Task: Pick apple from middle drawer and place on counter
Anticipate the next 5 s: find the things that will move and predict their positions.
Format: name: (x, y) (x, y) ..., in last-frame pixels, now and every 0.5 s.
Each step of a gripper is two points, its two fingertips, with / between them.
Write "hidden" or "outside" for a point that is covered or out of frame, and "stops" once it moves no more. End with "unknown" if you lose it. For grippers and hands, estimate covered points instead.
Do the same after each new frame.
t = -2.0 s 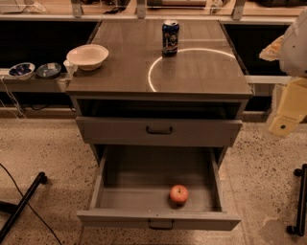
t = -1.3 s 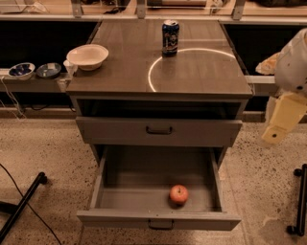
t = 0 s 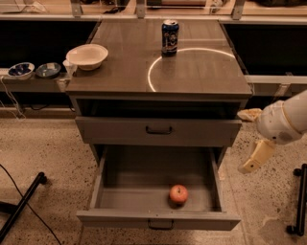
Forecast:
robot gripper: (238, 114)/(240, 170) (236, 128)/(235, 181) (227, 133)/(229, 186) (217, 141)/(220, 192) (205, 148)/(209, 195) (193, 155)/(198, 198) (185, 165)/(188, 195) (180, 170)/(184, 199) (176, 176)/(179, 200) (173, 180)/(176, 201) (171, 182)/(174, 201)

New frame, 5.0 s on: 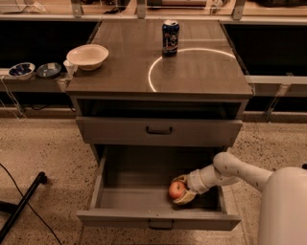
red apple: (177, 190) (181, 189) (189, 185) (205, 175) (225, 153) (237, 132) (241, 111) (233, 104) (226, 97) (217, 84) (205, 80)
robot gripper: (171, 182)/(174, 201) (175, 180)/(177, 200) (182, 176)/(184, 196) (197, 166)/(200, 188) (215, 143)/(220, 168) (225, 121)/(232, 148) (227, 101)/(234, 129) (220, 94)/(227, 121) (213, 88)/(220, 113) (206, 79)/(208, 98) (196, 76)/(195, 92)

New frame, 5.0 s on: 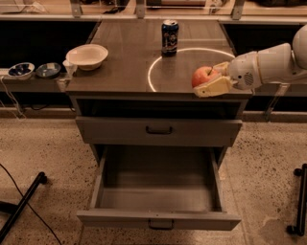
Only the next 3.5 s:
red apple: (205, 80) (193, 72) (179, 65) (168, 66) (160, 70) (158, 71) (155, 72) (155, 73)
robot gripper: (196, 76)/(195, 92) (183, 68)/(181, 83) (170, 62)/(168, 76) (160, 64)/(159, 78) (153, 68)/(153, 83) (151, 67)/(152, 87) (150, 67)/(151, 90) (156, 56)/(156, 91)

